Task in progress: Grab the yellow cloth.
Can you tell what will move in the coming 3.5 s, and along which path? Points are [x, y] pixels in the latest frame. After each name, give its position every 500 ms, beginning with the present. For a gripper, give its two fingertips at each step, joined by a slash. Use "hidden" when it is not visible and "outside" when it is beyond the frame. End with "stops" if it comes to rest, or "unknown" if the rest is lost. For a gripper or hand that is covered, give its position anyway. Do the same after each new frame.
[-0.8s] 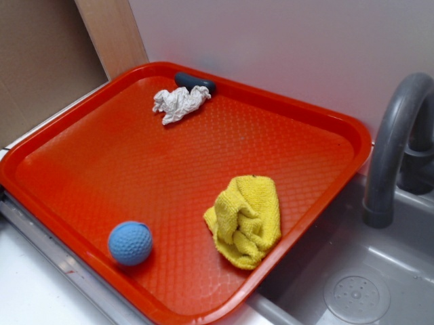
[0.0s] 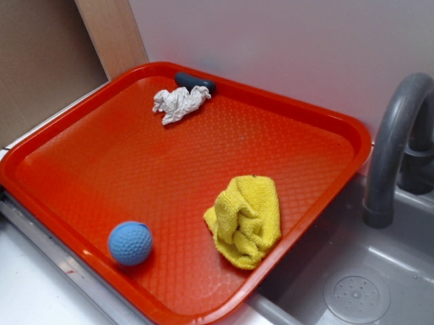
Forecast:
yellow cloth: [245, 219] [245, 219] [245, 219] [246, 224] [264, 229] [258, 217] [201, 191] [129, 95]
robot's right gripper: outside [61, 28]/[40, 60] [180, 116]/[144, 151] [238, 191]/[201, 227] [279, 222]/[247, 254] [275, 231]/[258, 249] [213, 182]/[207, 196] [118, 87]/[122, 96]

